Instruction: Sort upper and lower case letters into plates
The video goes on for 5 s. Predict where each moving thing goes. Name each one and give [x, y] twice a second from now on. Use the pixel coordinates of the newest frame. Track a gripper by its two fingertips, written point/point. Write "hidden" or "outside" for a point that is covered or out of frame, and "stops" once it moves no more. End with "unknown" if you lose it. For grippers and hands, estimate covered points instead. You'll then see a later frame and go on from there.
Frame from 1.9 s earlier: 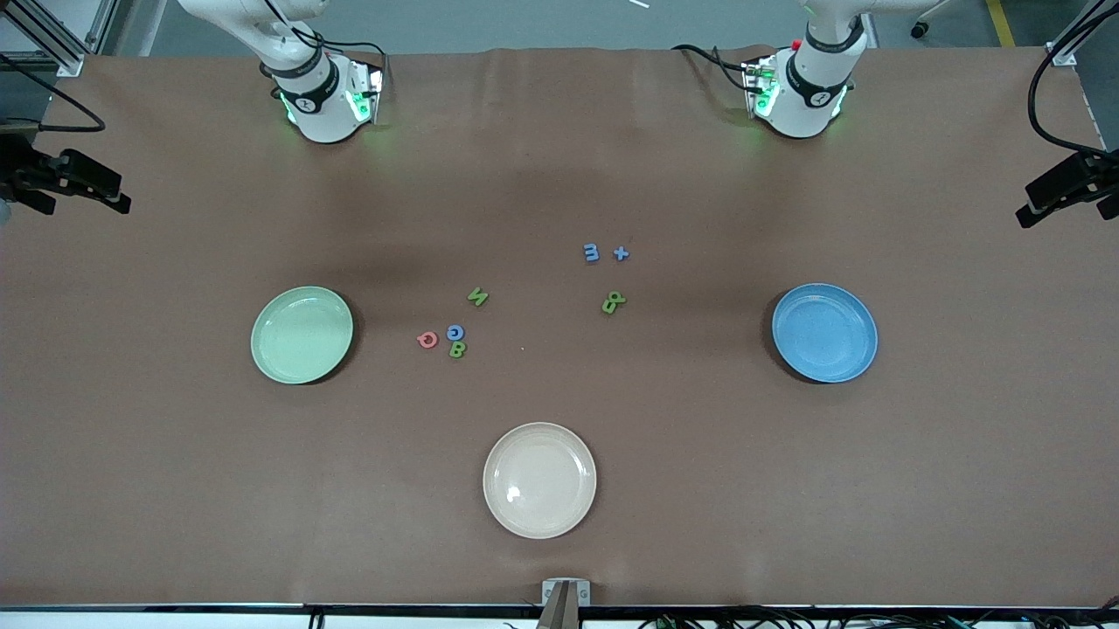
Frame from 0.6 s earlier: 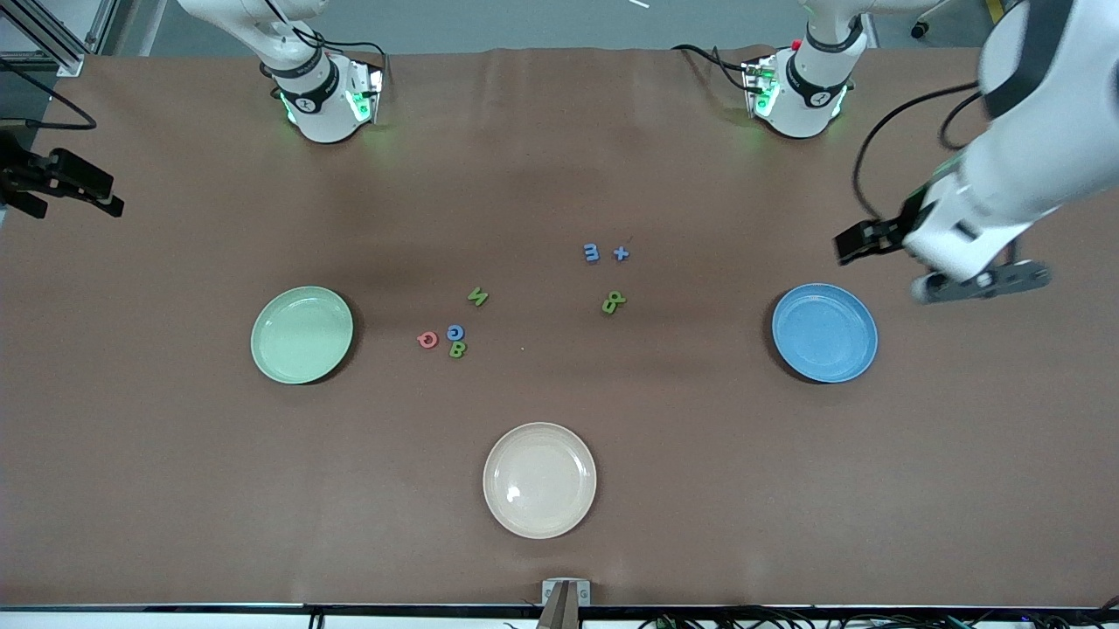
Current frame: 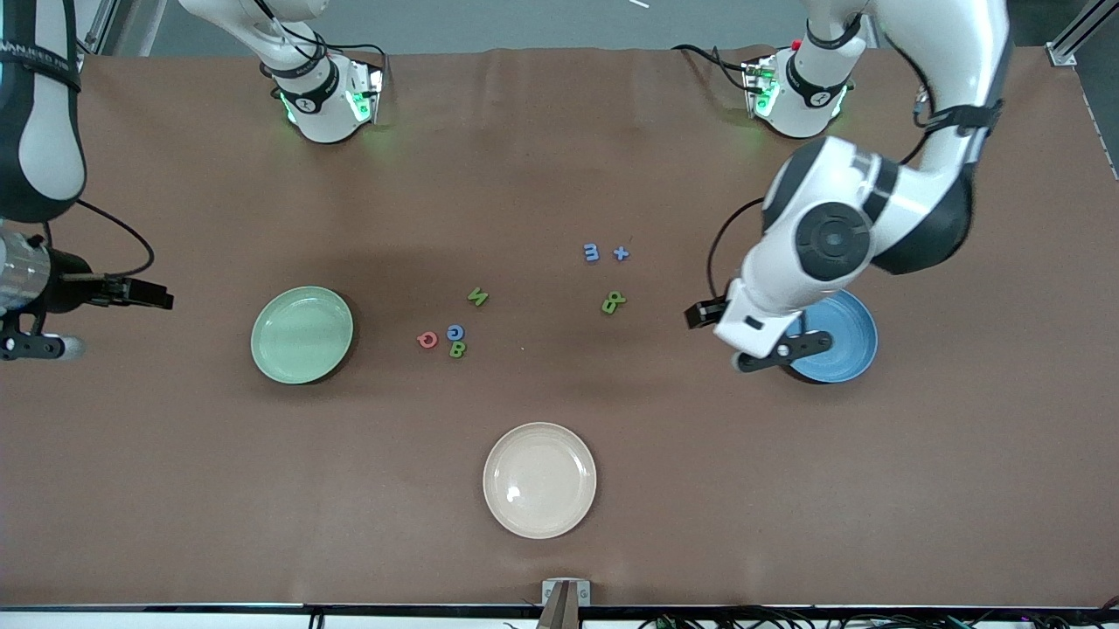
robot's left gripper: [703, 322]/[756, 307] [629, 329]/[677, 316] [597, 321]/[642, 314] [599, 311]/[640, 307] [594, 306]/[632, 304] [598, 303]/[630, 301] [602, 302]/[627, 301] [605, 302]/[621, 301] [605, 305]/[622, 304] [617, 308]/[634, 306] [690, 322]/[709, 320]
robot's right gripper: [111, 300]/[169, 302] [218, 319]/[265, 340] [336, 323]/[374, 349] [379, 328]/[413, 355] [388, 330]/[421, 356] [393, 330]/[425, 357] [405, 328]/[436, 355] [410, 326]/[440, 352] [414, 327]/[442, 351] [420, 333]/[440, 350] [423, 338]/[435, 348]

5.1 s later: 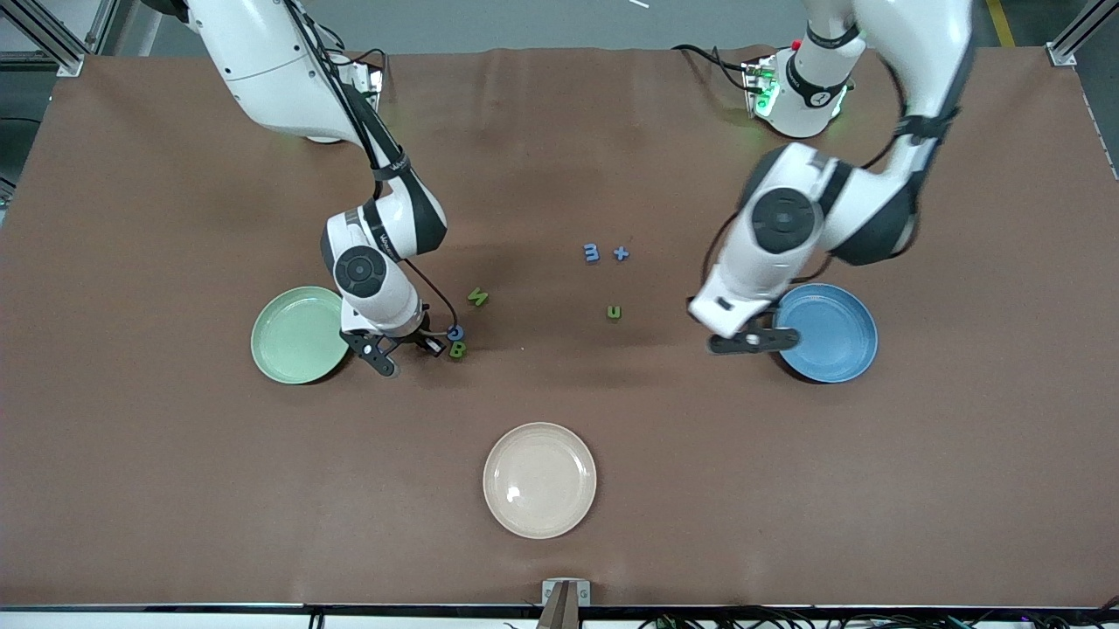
robot's left gripper: [711, 323]/[731, 321] [824, 314]/[845, 314] [846, 331]/[865, 331] [834, 339]/[852, 340] [825, 343]/[843, 345] [827, 347]/[863, 351] [774, 323]/[824, 323] [668, 302]/[714, 301] [614, 305]/[659, 300] [597, 330]/[640, 322] [597, 331]/[633, 324]
robot's right gripper: [421, 338]/[433, 349] [369, 339]/[383, 349] [310, 323]/[325, 331] [312, 318]/[327, 325] [320, 316]/[334, 323] [308, 314]/[337, 327] [284, 310]/[327, 330] [391, 323]/[437, 334] [430, 347]/[475, 353] [439, 355]/[481, 360] [443, 352]/[477, 360]

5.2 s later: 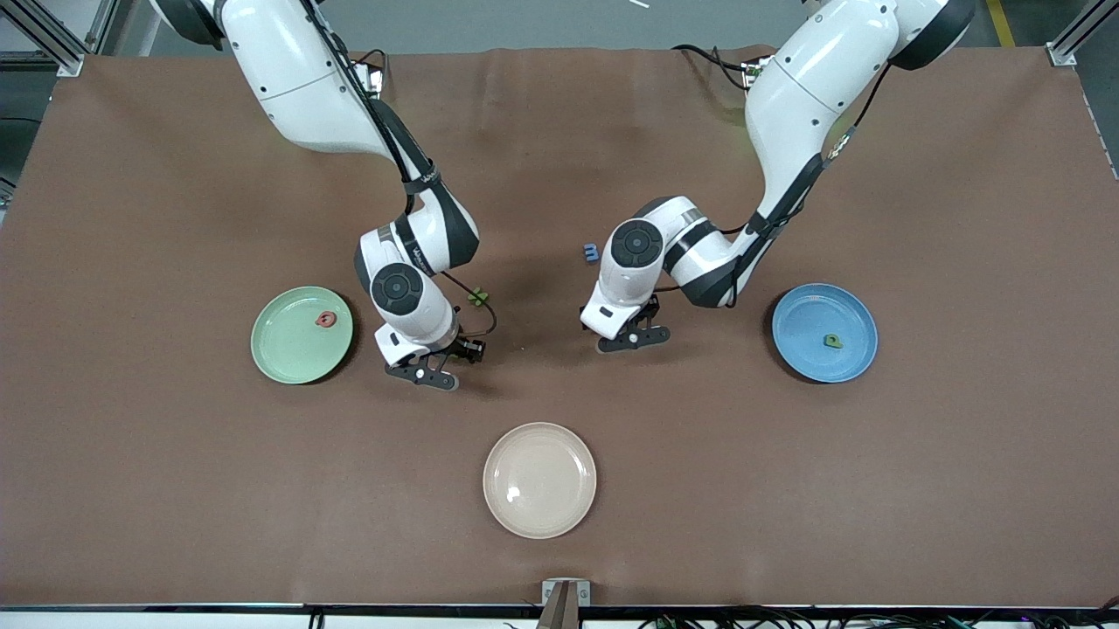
robot's left gripper: [596, 329]/[631, 322] [596, 317]/[627, 311] [599, 315]/[623, 310] [604, 315]/[617, 312] [633, 315]/[645, 313] [756, 324]/[771, 322] [833, 334]/[848, 334] [850, 332]/[864, 333] [845, 326]/[858, 328] [835, 328]/[847, 331] [836, 333]/[864, 338]
robot's right gripper: [446, 351]/[473, 358] [447, 351]/[470, 357] [451, 351]/[465, 355] [444, 350]/[455, 354] [346, 348]/[359, 350] [278, 336]/[290, 335] [292, 323]/[303, 323] [287, 320]/[307, 320] [284, 321]/[328, 323] [382, 319]/[427, 330] [432, 331]/[472, 343]

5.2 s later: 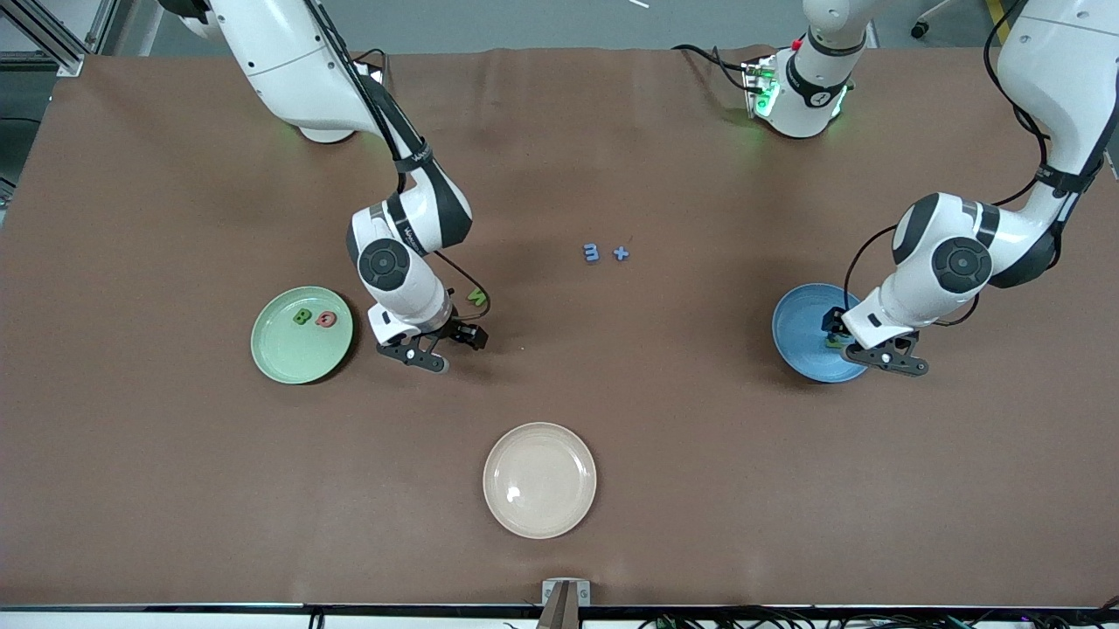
blue letter G: hidden hidden hidden hidden hidden [455, 332] [453, 332] [365, 343] [300, 346] [285, 343] [290, 342]
robot's left gripper: [832, 335]/[871, 343] [755, 323]/[806, 328] [646, 285]/[694, 286] [608, 270]/[650, 256] [607, 277]/[640, 251] [608, 272]/[640, 246] [609, 266]/[632, 247] [609, 260]/[624, 247] [612, 259]/[621, 252] [657, 310]/[666, 302] [787, 334]/[799, 327]
robot's right gripper: [437, 333]/[477, 345] [438, 334]/[475, 346] [441, 333]/[476, 344] [442, 332]/[477, 342] [443, 324]/[476, 333] [443, 324]/[475, 332] [449, 327]/[464, 331] [381, 334]/[397, 337] [282, 343]/[298, 342] [278, 338]/[293, 337] [268, 334]/[303, 332]

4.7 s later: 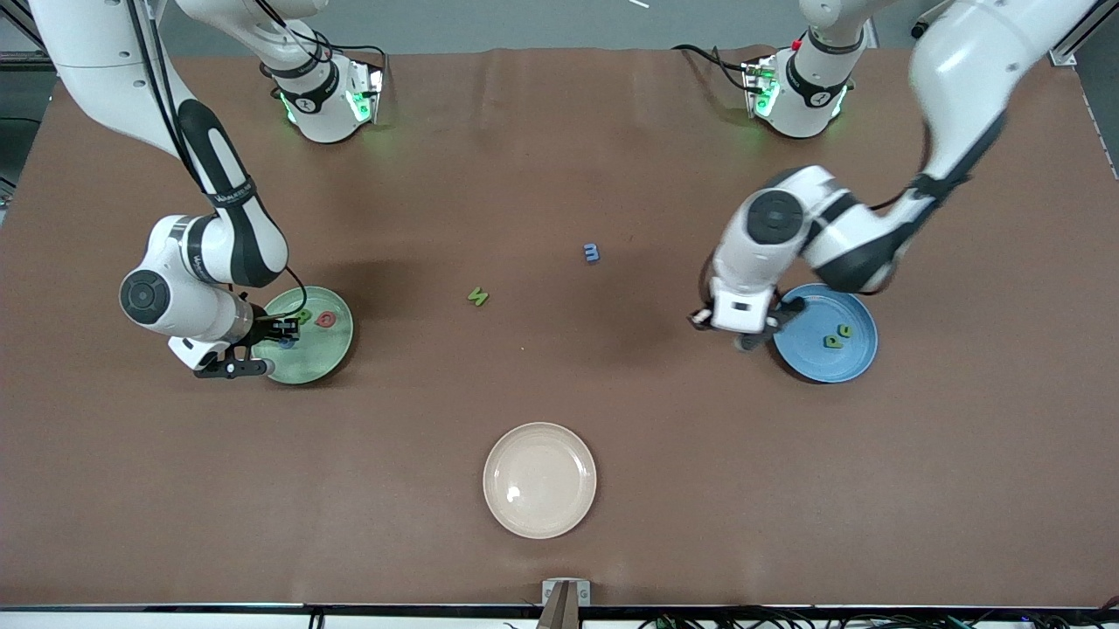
robot's left gripper: [707, 324]/[717, 317] [819, 335]/[831, 330] [823, 319]/[834, 315] [828, 319]/[839, 315] [822, 317]/[834, 313] [799, 325]/[836, 314] [706, 303]/[748, 286] [606, 248]/[646, 228] [582, 252]/[618, 231] [574, 255]/[609, 237] [576, 259]/[604, 245]
robot's right gripper: [278, 337]/[296, 336] [276, 331]/[321, 333] [385, 305]/[429, 317] [443, 293]/[485, 307] [452, 292]/[490, 312] [463, 284]/[492, 310] [465, 284]/[492, 309] [466, 285]/[491, 305] [475, 294]/[486, 303] [425, 317]/[438, 325] [319, 332]/[334, 335]

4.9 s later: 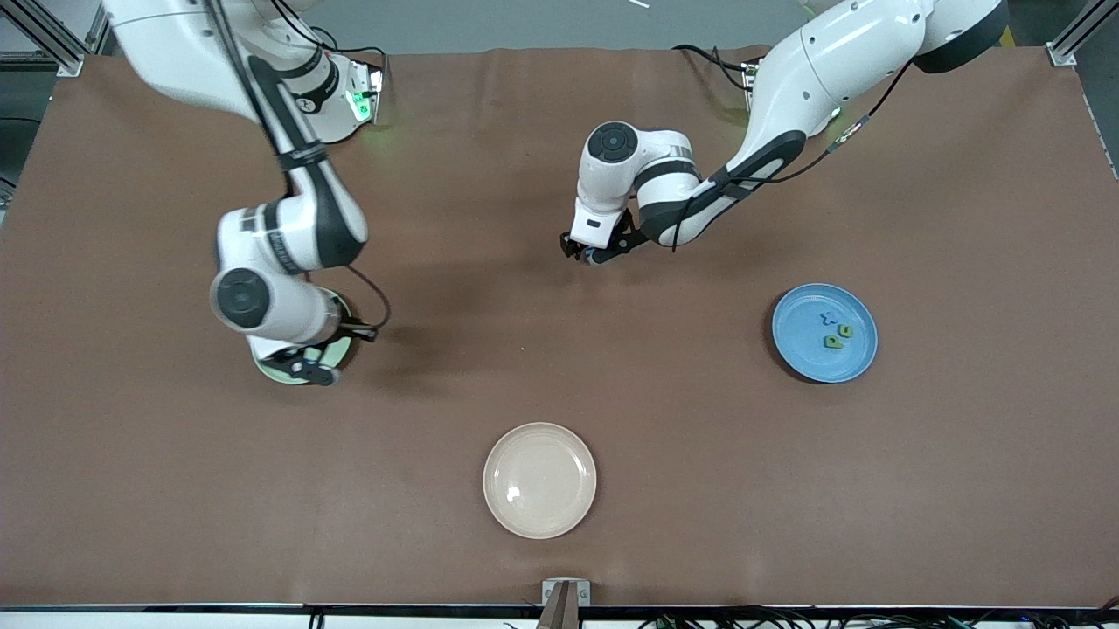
robot's left gripper: [575, 257]/[605, 242] [580, 264]/[605, 252] [577, 261]/[599, 252] [580, 259]/[591, 254] [593, 282]/[603, 277] [667, 344]/[678, 338] [766, 354]/[778, 349] [804, 336]/[817, 332] [801, 322]/[814, 318] [798, 328]/[810, 324] [794, 330]/[811, 324]
robot's right gripper: [350, 327]/[365, 332] [306, 338]/[321, 340] [312, 340]/[327, 342] [307, 342]/[328, 346] [271, 338]/[317, 343] [179, 324]/[229, 328] [109, 302]/[171, 305] [92, 305]/[155, 309] [78, 312]/[145, 314] [70, 311]/[136, 315] [66, 311]/[132, 316]

